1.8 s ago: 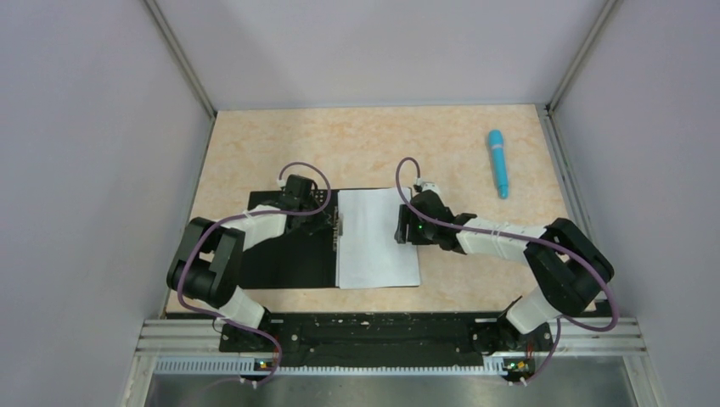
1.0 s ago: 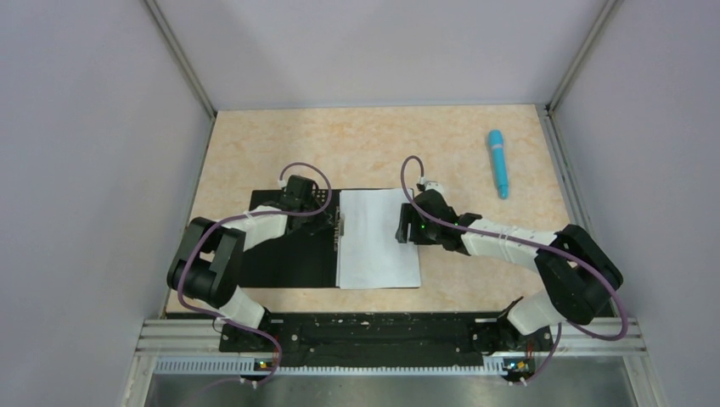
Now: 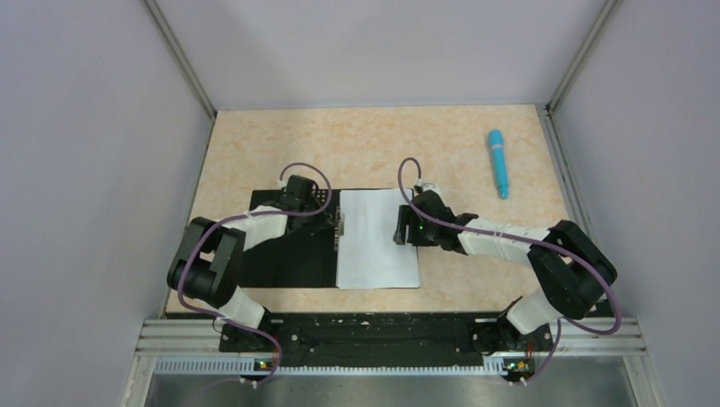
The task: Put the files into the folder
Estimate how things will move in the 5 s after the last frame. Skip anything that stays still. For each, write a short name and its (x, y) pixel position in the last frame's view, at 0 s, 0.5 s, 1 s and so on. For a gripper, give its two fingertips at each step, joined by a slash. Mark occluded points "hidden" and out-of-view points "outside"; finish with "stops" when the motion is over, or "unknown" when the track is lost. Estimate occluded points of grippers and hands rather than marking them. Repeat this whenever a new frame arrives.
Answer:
red folder with black interior: (332, 238) (332, 238) (332, 238) (332, 238) (333, 238) (339, 240) (347, 243) (352, 245) stops
white paper sheets: (378, 238) (378, 238) (378, 238) (378, 238) (378, 238) (386, 239) (394, 242) (399, 245) (399, 245) (399, 245) (401, 239)
robot's left gripper: (333, 224)/(333, 224) (333, 224)/(333, 224) (334, 224)/(334, 224) (334, 224)/(334, 224) (334, 224)/(334, 224) (341, 226)/(341, 226) (348, 228)/(348, 228) (353, 231)/(353, 231) (332, 230)/(333, 229) (323, 240)/(324, 240) (325, 240)/(325, 240)
robot's right gripper: (395, 237)/(415, 238) (394, 237)/(414, 239) (395, 237)/(415, 238) (395, 237)/(415, 238) (393, 238)/(412, 240) (401, 236)/(422, 238) (412, 235)/(435, 238) (421, 229)/(445, 232) (368, 231)/(386, 229) (361, 232)/(369, 230) (364, 234)/(365, 234)

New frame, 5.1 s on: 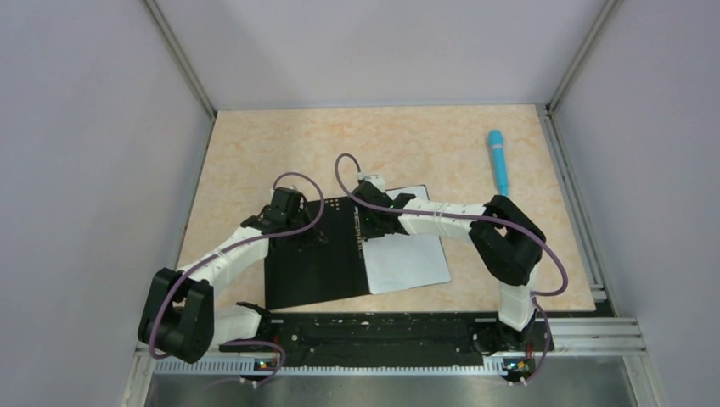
red folder with black interior: (354, 245) (365, 239) stops
white paper sheets: (402, 238) (413, 231) (418, 228) stops
robot's left gripper: (325, 240)/(326, 240) (329, 241)/(329, 241) (331, 246)/(331, 246) (332, 245)/(332, 245) (332, 245)/(332, 245) (332, 245)/(332, 245) (332, 245)/(332, 245) (332, 245)/(332, 245) (332, 245)/(332, 245) (332, 245)/(332, 245) (339, 237)/(341, 236)
robot's right gripper: (364, 234)/(365, 234) (376, 225)/(377, 225) (380, 223)/(382, 223) (378, 219)/(385, 218) (380, 221)/(386, 220) (380, 223)/(385, 223) (381, 224)/(383, 224) (381, 225)/(383, 225) stops

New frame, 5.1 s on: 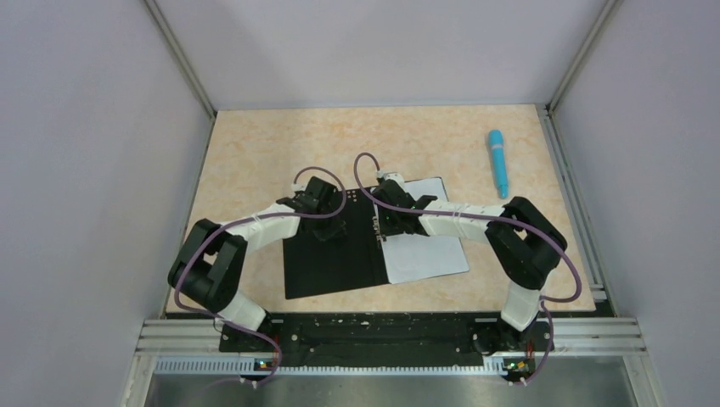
robot's left gripper: (341, 234)/(344, 232) (323, 234)/(333, 227) (300, 248)/(314, 237) (288, 271)/(309, 254) (286, 275)/(307, 255) stops
robot's right gripper: (383, 229)/(383, 229) (384, 229)/(386, 229) (377, 212)/(384, 211) (373, 222)/(377, 220) (372, 221)/(375, 219) (372, 221)/(374, 220) (373, 224)/(374, 223) (377, 229)/(377, 229) (379, 234)/(379, 234) stops

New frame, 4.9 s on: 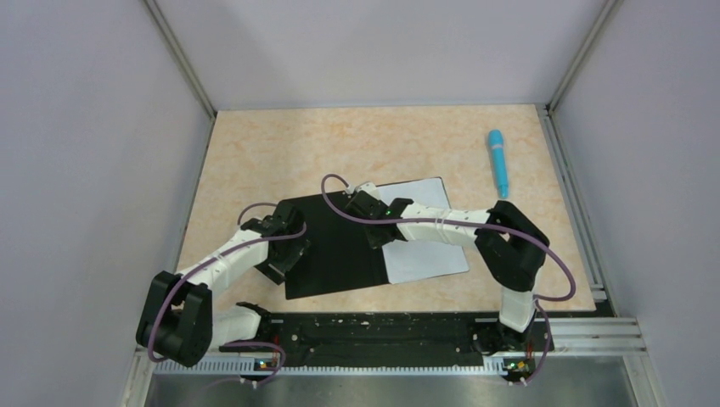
robot's left gripper: (285, 278)/(303, 255) (285, 278)/(303, 255) (285, 278)/(303, 255) (285, 278)/(303, 255) (285, 278)/(303, 256) (285, 278)/(303, 256) (285, 278)/(305, 255) (281, 245)/(306, 225) (275, 237)/(300, 219) (281, 241)/(306, 225) (282, 242)/(307, 226)
robot's right gripper: (379, 239)/(379, 239) (380, 241)/(380, 241) (379, 241)/(379, 241) (379, 241)/(379, 241) (379, 241)/(379, 241) (380, 240)/(380, 240) (383, 237)/(385, 236) (373, 231)/(388, 225) (374, 234)/(387, 229) (379, 228)/(379, 227) (385, 227)/(385, 227)

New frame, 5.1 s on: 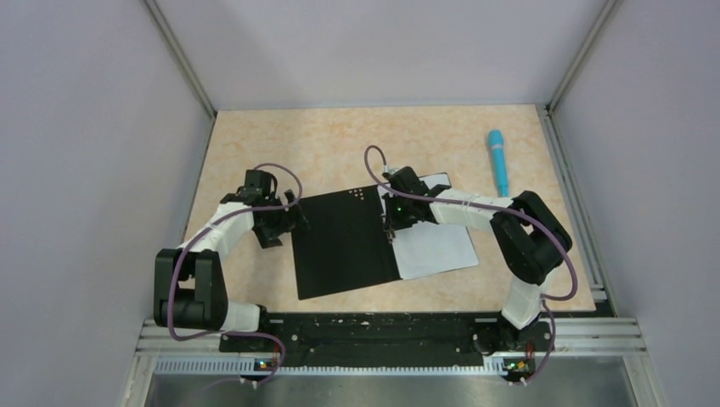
red folder with black interior: (380, 235) (381, 231) (380, 225) (381, 226) (389, 230) (393, 230) (398, 234) (398, 234) (396, 234) (388, 233) (388, 233)
white paper sheets: (428, 226) (430, 224) (429, 224) (414, 231) (401, 235) (401, 235) hidden hidden hidden hidden hidden
robot's left gripper: (282, 243)/(307, 227) (290, 240)/(314, 225) (307, 223)/(326, 207) (326, 206)/(344, 197) (342, 198)/(362, 194) (384, 194)/(405, 193) (401, 212)/(423, 208) (380, 218)/(404, 212) (348, 236)/(375, 229) (330, 234)/(358, 226) (315, 207)/(346, 201)
robot's right gripper: (387, 228)/(387, 228) (390, 219)/(391, 219) (393, 218)/(393, 218) (365, 234)/(366, 234) (357, 212)/(372, 212) (421, 174)/(446, 178) (430, 199)/(458, 202) (420, 227)/(450, 230) (414, 244)/(443, 248) (406, 246)/(435, 250) (414, 205)/(446, 209)

